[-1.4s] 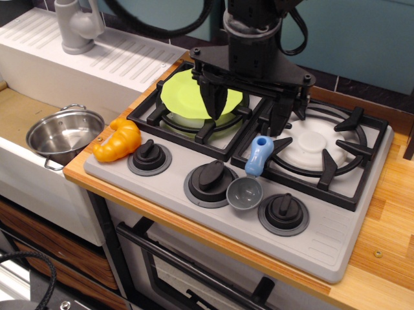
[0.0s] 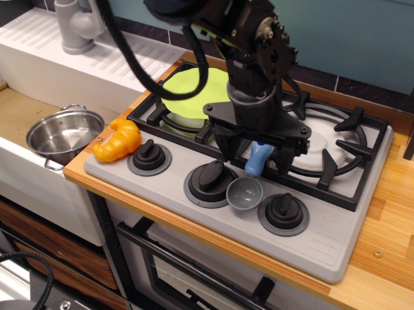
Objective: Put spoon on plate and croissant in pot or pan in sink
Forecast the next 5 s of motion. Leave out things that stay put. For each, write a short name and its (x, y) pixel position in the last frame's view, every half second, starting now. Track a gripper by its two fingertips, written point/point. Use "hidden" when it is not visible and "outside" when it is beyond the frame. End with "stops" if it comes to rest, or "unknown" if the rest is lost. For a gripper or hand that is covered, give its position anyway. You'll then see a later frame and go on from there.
grey spoon with blue handle: (251, 175) (253, 172) (240, 154) (214, 111) (197, 84) (196, 83) (205, 90) stops
black robot gripper: (229, 160)/(283, 174) (243, 162)/(271, 170) (234, 148)/(257, 154) (210, 105)/(231, 111) (194, 78)/(213, 85) (189, 77)/(209, 85) (183, 87)/(217, 99) (168, 69)/(209, 85) (165, 66)/(207, 83) (149, 72)/(190, 90) (122, 83)/(163, 101)

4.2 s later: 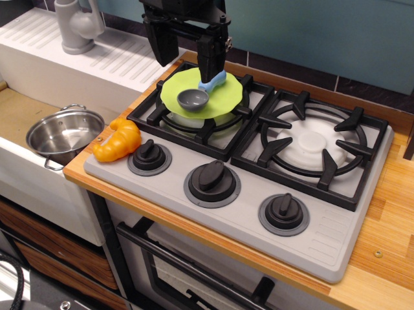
orange toy croissant: (119, 141) (119, 141) (119, 141) (119, 141) (115, 141) (110, 140) (105, 136) (100, 124) (67, 110) (53, 118) (56, 132)
black robot gripper: (165, 66)/(207, 83) (138, 77)/(179, 94) (111, 87)/(151, 106) (96, 106)/(137, 123) (94, 122)/(134, 137) (93, 136)/(131, 149) (91, 138)/(127, 152) (88, 126)/(122, 139) (55, 112)/(87, 123) (39, 120)/(70, 132) (40, 134)/(70, 147)

